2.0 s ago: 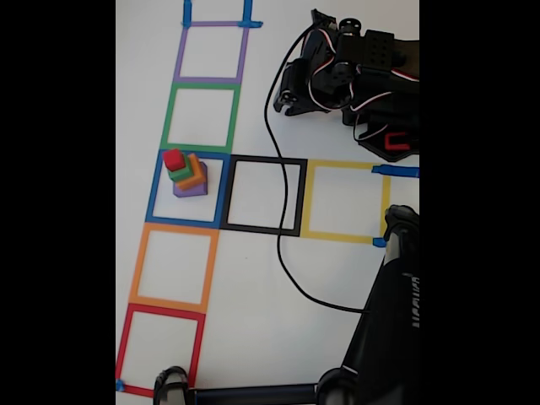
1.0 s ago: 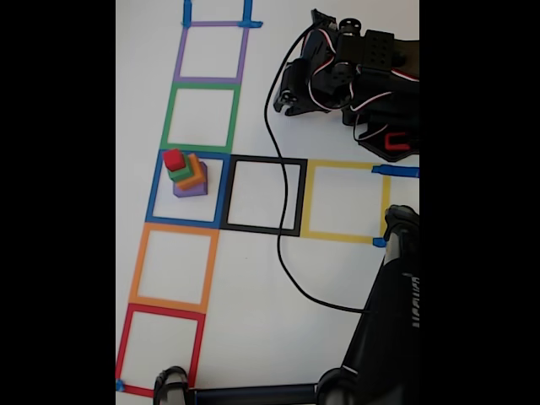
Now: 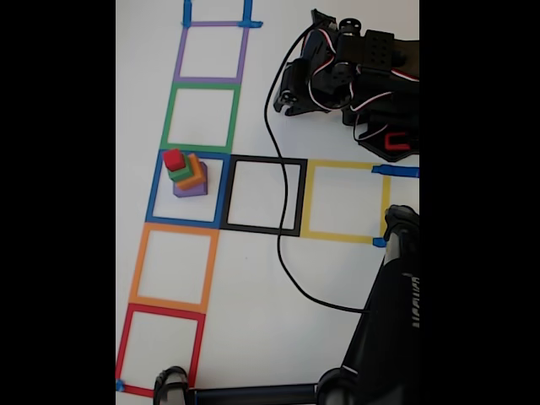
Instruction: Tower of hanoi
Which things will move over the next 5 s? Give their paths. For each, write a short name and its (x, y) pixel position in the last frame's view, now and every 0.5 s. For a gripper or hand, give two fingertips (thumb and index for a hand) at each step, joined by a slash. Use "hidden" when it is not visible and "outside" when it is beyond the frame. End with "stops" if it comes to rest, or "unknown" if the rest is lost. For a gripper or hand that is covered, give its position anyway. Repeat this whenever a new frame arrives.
human hand: outside outside outside outside outside outside outside (206, 165)/(165, 176) (201, 174)/(163, 176) (196, 170)/(161, 173) (190, 166)/(160, 170)

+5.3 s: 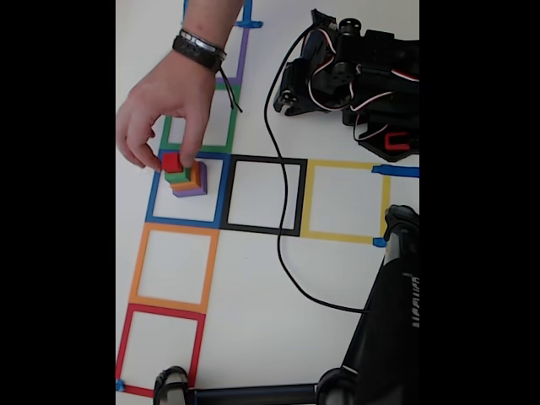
small red cube: (172, 163) (173, 164) (175, 147) (178, 103) (182, 59) (189, 37) (197, 29) stops
green cube: (177, 170) (177, 170) (179, 153) (183, 111) (187, 68) (192, 46) (199, 37) stops
orange block: (185, 175) (185, 175) (186, 159) (189, 117) (193, 76) (198, 54) (205, 46) stops
large purple block: (190, 180) (190, 180) (191, 164) (194, 124) (197, 84) (202, 63) (210, 55) stops
human hand: (187, 164)/(159, 168) (203, 166)/(160, 174) (213, 153)/(163, 160) (214, 117)/(168, 116) (216, 80)/(174, 72) (221, 61)/(181, 51) (229, 53)/(189, 45) outside outside outside outside

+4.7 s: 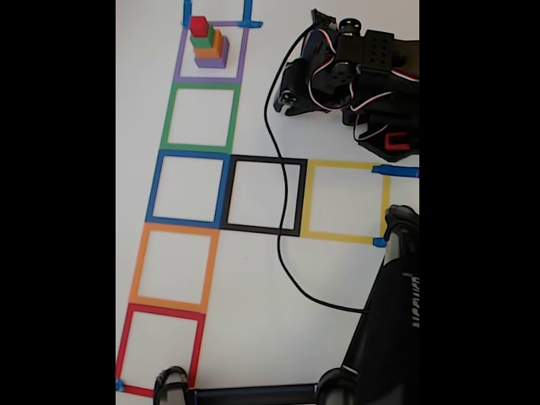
black robot gripper: (286, 114)/(277, 110) (286, 114)/(277, 110) (286, 114)/(277, 110) (286, 114)/(277, 110) (286, 114)/(277, 110) (286, 114)/(277, 110) (286, 114)/(277, 110) (287, 114)/(277, 110) (258, 94)/(261, 78) (216, 59)/(223, 41) (204, 33)/(215, 16)

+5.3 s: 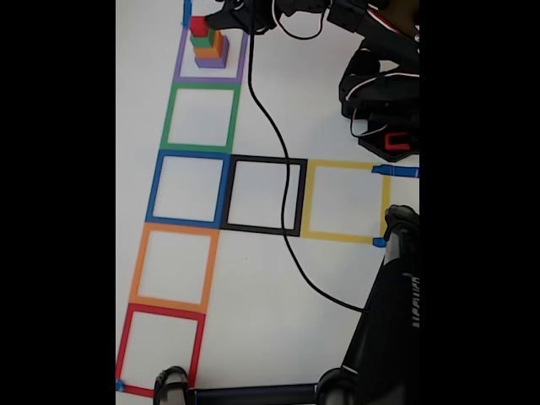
small red cube: (199, 26) (199, 26) (199, 26) (199, 26) (199, 26) (199, 26) (199, 26) (199, 26) (198, 26) (192, 23) (190, 10)
black robot gripper: (207, 21)/(225, 3) (197, 29)/(225, 1) (189, 29)/(214, 0) (191, 35)/(214, 0) (190, 51)/(210, 11) (185, 50)/(204, 13) (182, 46)/(199, 15) (190, 39)/(201, 17) (191, 35)/(200, 18) (185, 33)/(195, 16) (185, 18)/(194, 6)

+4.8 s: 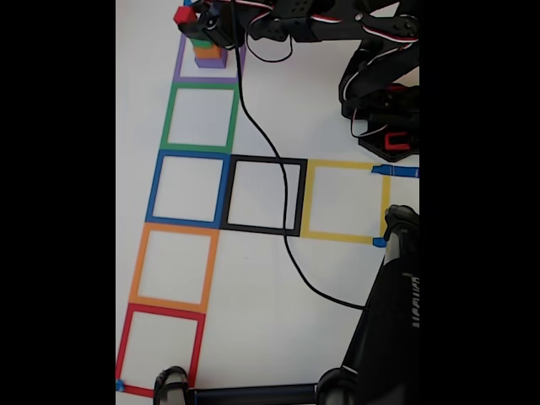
small red cube: (186, 17) (197, 1) (209, 18) (221, 52) (220, 87) (211, 101) (207, 111) stops
black robot gripper: (179, 26)/(188, 9) (195, 6)/(202, 0) (207, 27)/(214, 14) (217, 63)/(225, 45) (215, 97)/(222, 78) (207, 111)/(213, 92) (202, 121)/(208, 101) (198, 123)/(203, 97) (197, 110)/(202, 82) (207, 69)/(211, 54) outside

